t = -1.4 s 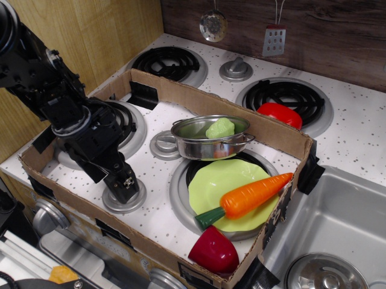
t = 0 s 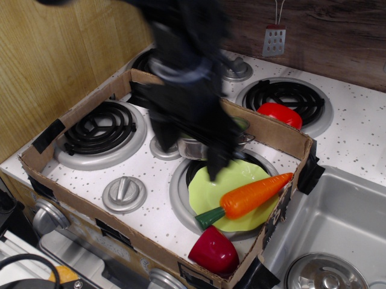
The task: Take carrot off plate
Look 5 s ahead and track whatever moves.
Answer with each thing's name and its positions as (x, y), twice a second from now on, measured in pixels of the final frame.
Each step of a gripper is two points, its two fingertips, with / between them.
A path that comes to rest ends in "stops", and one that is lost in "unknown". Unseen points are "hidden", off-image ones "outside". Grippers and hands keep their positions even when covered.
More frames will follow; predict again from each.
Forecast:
orange toy carrot: (246, 198) (246, 198) (246, 198) (241, 193) (224, 177) (191, 143) (148, 107) (123, 112) (116, 115) (103, 119) (98, 119)
black robot gripper: (213, 179)/(165, 151) (243, 212)/(200, 180) (248, 236)/(208, 203) (244, 220)/(216, 197) (227, 204)/(200, 180) (196, 169)/(168, 147) (150, 132)/(124, 110) (137, 135)/(104, 112) (131, 139)/(99, 115) (122, 141)/(92, 117) (128, 138)/(99, 112)

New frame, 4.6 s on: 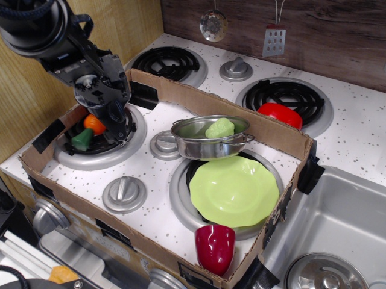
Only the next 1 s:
black robot gripper: (119, 141)/(90, 117) (130, 138)/(101, 110) (141, 134)/(112, 104)

